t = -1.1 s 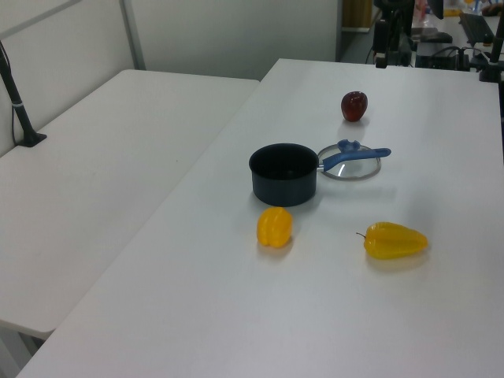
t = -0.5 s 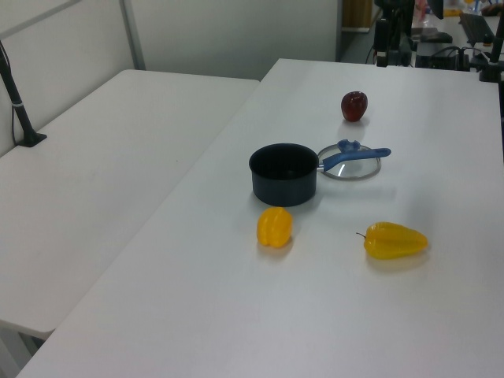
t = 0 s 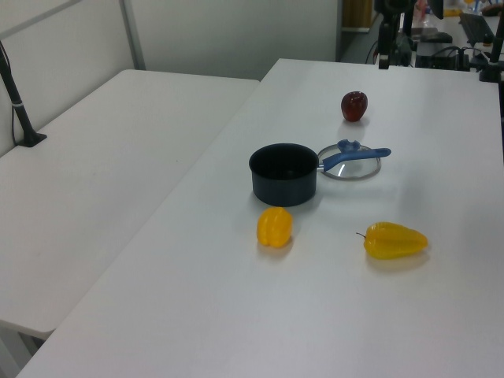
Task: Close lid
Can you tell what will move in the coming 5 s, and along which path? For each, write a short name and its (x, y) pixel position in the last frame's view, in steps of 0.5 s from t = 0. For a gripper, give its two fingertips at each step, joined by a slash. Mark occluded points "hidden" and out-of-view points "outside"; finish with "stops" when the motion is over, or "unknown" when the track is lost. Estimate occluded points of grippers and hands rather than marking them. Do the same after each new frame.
glass lid with blue knob: (349, 161) (349, 161) (349, 161) (349, 161) (347, 150) (334, 118) (308, 122) (287, 147) (288, 154) (286, 155) (285, 158)
gripper: (388, 54)/(382, 69) (369, 100)/(362, 115) (360, 123)/(353, 139) (354, 140)/(347, 154) (352, 138)/(347, 148) (341, 96)/(335, 105) (312, 102)/(310, 113) (289, 128)/(288, 141) (289, 135)/(288, 147) (286, 136)/(286, 148) (286, 139)/(285, 152)

